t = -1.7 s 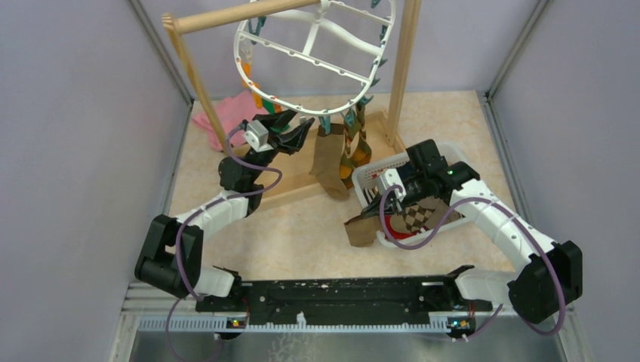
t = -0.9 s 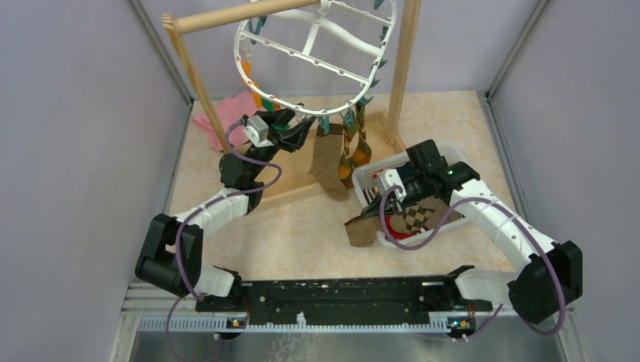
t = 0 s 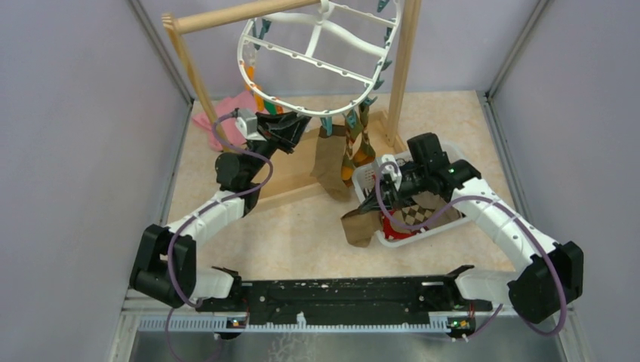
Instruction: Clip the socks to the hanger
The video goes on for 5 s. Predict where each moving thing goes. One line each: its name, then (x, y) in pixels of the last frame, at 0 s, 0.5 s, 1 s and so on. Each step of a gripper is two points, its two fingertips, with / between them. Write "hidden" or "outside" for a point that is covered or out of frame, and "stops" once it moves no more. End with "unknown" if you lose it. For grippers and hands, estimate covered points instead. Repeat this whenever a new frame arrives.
white round clip hanger: (319, 52) (320, 52) (321, 52) (316, 52) (309, 51) (306, 50) (303, 51) (301, 51) (299, 52) (298, 53) (306, 51)
plain brown sock: (361, 226) (346, 196) (336, 175) (335, 170) stops
robot's right gripper: (358, 210)/(358, 210) (329, 169)/(329, 169) (317, 145)/(317, 145) (316, 136)/(316, 136) (315, 134)/(316, 134) (319, 131)/(319, 131) (316, 131)/(316, 131) (318, 130)/(318, 130) (316, 130)/(316, 130) (317, 128)/(317, 128) (320, 128)/(321, 128)

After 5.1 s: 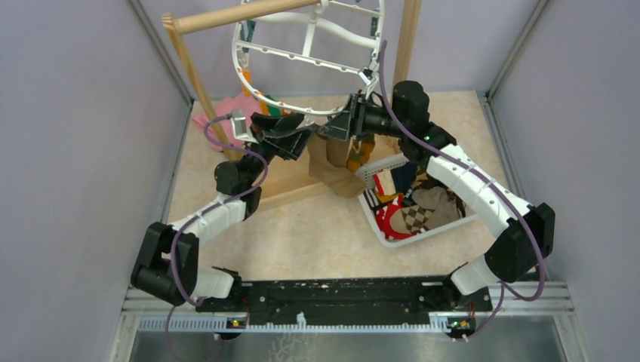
plain brown sock: (331, 167) (324, 163) (318, 161) (317, 161) (317, 161) (318, 161) (324, 159) (335, 157) (334, 158) (325, 158) (318, 158)
plain brown sock: (337, 159) (337, 158) (337, 158) (338, 158) (338, 158) (339, 158) (345, 156) (354, 152) (353, 154) (346, 156) (341, 158)
olive and orange striped socks: (360, 138) (358, 137) (359, 136) (359, 135) (359, 135) (359, 134) (375, 118) (384, 108) (373, 120) (369, 126) (361, 129)
robot's left gripper: (306, 112)/(314, 124) (288, 140)/(304, 156) (287, 174)/(307, 184) (296, 161)/(315, 170) (279, 163)/(300, 175) (275, 174)/(296, 185) (279, 177)/(299, 188) (281, 177)/(300, 189) (285, 173)/(304, 188) (287, 167)/(306, 185) (292, 158)/(310, 172)
robot's right gripper: (318, 130)/(325, 128) (340, 157)/(348, 141) (377, 192)/(383, 166) (375, 184)/(387, 162) (350, 161)/(358, 150) (361, 135)/(362, 134) (382, 94)/(383, 94) (396, 80)/(397, 80) (385, 106)/(397, 101) (375, 148)/(382, 129) (341, 168)/(345, 155)

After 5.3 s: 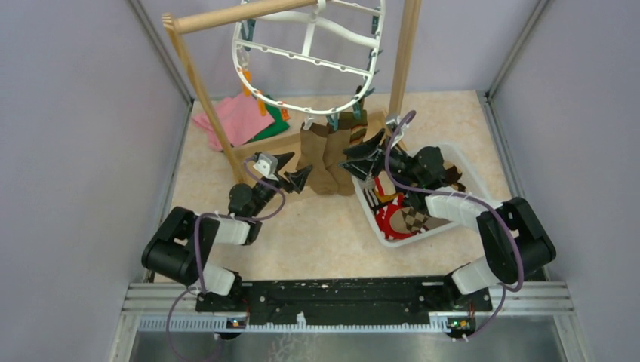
plain brown sock: (315, 159) (323, 159) (337, 157) (354, 150) (376, 129) (391, 110) (391, 110) (388, 112) (386, 114) (386, 114) (385, 108)
plain brown sock: (339, 160) (345, 157) (354, 150) (368, 141) (381, 121) (384, 106) (382, 105) (379, 107) (378, 109) (379, 108) (380, 98)
olive and orange striped socks: (355, 130) (358, 126) (364, 120) (373, 111) (377, 98) (369, 90) (363, 89) (359, 89) (359, 89) (361, 86) (359, 80)
robot's left gripper: (295, 153)/(312, 165) (318, 162)/(319, 163) (334, 169)/(334, 169) (321, 165)/(328, 180) (295, 150)/(311, 171) (289, 146)/(305, 162) (300, 138)/(312, 153) (311, 119)/(317, 130) (337, 122)/(338, 125) (351, 119)/(352, 120) (364, 111)/(364, 111)
robot's right gripper: (338, 162)/(342, 151) (335, 157)/(340, 146) (336, 153)/(337, 149) (371, 127)/(372, 127) (390, 99)/(390, 99) (392, 87)/(392, 87) (395, 83)/(395, 83) (391, 91)/(392, 91) (387, 97)/(388, 97) (386, 98)/(389, 97) (387, 103)/(398, 101)

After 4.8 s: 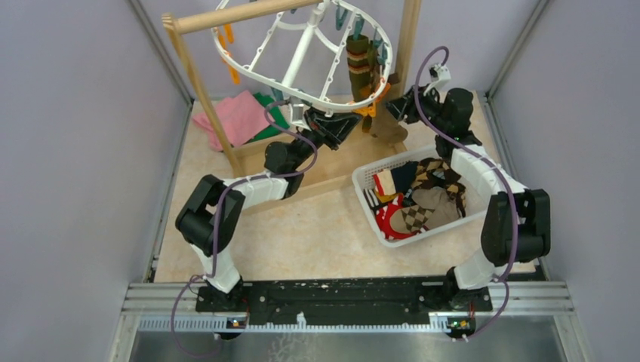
plain brown sock: (387, 113) (381, 99) (375, 103) (370, 129) (369, 132) (366, 134) (367, 133) (368, 131) (371, 126) stops
plain brown sock: (382, 103) (377, 89) (373, 91) (372, 114) (374, 116) (372, 118) (373, 118) (373, 116) (374, 112) (372, 105) (371, 104)
navy sock with cream and red cuff: (396, 180) (396, 180) (396, 180) (396, 180) (396, 180) (396, 180) (396, 180) (396, 180) (395, 177) (403, 169) (408, 180)
robot's left gripper: (361, 113)/(361, 114) (367, 108)/(368, 109) (361, 121)/(365, 125) (355, 126)/(359, 130) (351, 131)/(355, 135) (345, 140)/(350, 146) (317, 158)/(333, 176) (308, 179)/(325, 198) (314, 184)/(328, 204) (314, 185)/(328, 206) (323, 192)/(332, 214)
robot's right gripper: (384, 102)/(392, 101) (390, 108)/(404, 103) (387, 131)/(396, 119) (384, 136)/(391, 125) (380, 139)/(386, 129) (380, 142)/(386, 131) (387, 166)/(394, 150) (391, 188)/(397, 166) (390, 180)/(394, 163) (400, 162)/(400, 161) (401, 180)/(402, 178)

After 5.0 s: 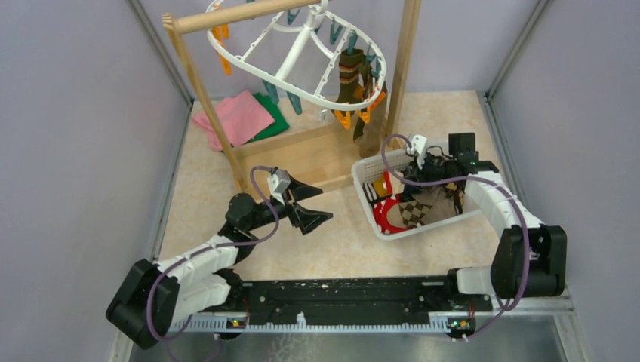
navy sock with cream and red cuff: (408, 181) (420, 166) (411, 188) (412, 188) (412, 187) (414, 182) (406, 177) (399, 173) (393, 177) (390, 180) (388, 180)
robot's left gripper: (323, 191)/(332, 213) (329, 186)/(338, 207) (331, 185)/(340, 206) (331, 185)/(339, 206) (332, 187)/(340, 207) (336, 191)/(341, 210) (343, 195)/(345, 203) (357, 190)/(359, 191) (360, 181)/(361, 179) (362, 177)/(360, 170) (367, 179)/(363, 167)
robot's right gripper: (401, 180)/(402, 179) (416, 159)/(417, 155) (405, 191)/(409, 180) (414, 181)/(425, 164) (412, 187)/(413, 185) (416, 184)/(416, 183) (415, 165)/(415, 164) (396, 164)/(396, 163) (382, 168)/(382, 167) stops

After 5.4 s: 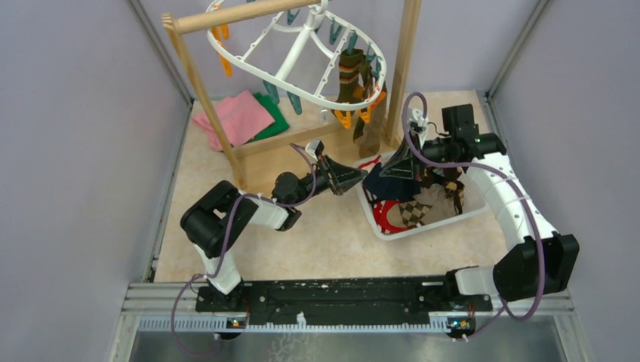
navy sock with cream and red cuff: (387, 180) (373, 180) (359, 188) (353, 192) (352, 198) (358, 208) (353, 204) (349, 199) (346, 203) (342, 223) (339, 236)
robot's left gripper: (367, 171)/(367, 171) (352, 170)/(352, 170) (348, 179)/(348, 179) (348, 178)/(348, 178) (342, 174)/(347, 185) (330, 180)/(342, 212) (340, 191)/(351, 215) (341, 176)/(362, 197) (350, 178)/(350, 178) (337, 198)/(337, 198) (351, 223)/(351, 223)
robot's right gripper: (378, 173)/(378, 172) (378, 181)/(378, 180) (371, 195)/(366, 180) (364, 185)/(362, 177) (362, 176)/(362, 175) (365, 191)/(365, 191) (353, 184)/(353, 183) (347, 181)/(347, 181) (345, 180)/(345, 180) (366, 194)/(362, 176) (358, 210)/(350, 190)

